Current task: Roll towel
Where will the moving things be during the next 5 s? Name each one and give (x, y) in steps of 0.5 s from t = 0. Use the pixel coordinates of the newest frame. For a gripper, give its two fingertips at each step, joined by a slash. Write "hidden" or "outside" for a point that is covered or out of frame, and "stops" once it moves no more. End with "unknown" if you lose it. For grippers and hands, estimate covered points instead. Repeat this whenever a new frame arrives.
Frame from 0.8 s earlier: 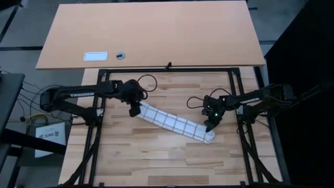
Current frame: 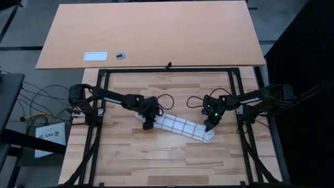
white checkered towel: (175, 125) (173, 125) (173, 125) (170, 124) (169, 122) stops
robot's left gripper: (155, 118)/(155, 121) (151, 115)/(152, 119) (148, 117)/(149, 120) (148, 117)/(148, 120) (146, 121)/(148, 124) (142, 119)/(143, 123) (134, 118)/(135, 121) (136, 116)/(137, 120) (133, 112)/(133, 112) (124, 104)/(124, 104) (131, 110)/(131, 110)
robot's right gripper: (206, 131)/(206, 131) (205, 131)/(206, 130) (197, 120)/(199, 119) (198, 135)/(199, 133) (198, 126)/(200, 123) (198, 125)/(200, 123) (198, 129)/(199, 126) (200, 129)/(201, 126) (187, 117)/(187, 117) (200, 83)/(201, 83) (211, 95)/(211, 95)

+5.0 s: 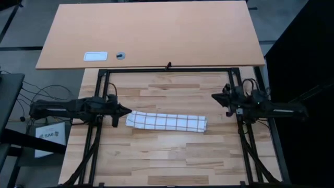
robot's right gripper: (211, 95)/(211, 95) (217, 97)/(217, 97) (216, 97)/(216, 97) (209, 103)/(209, 103) stops

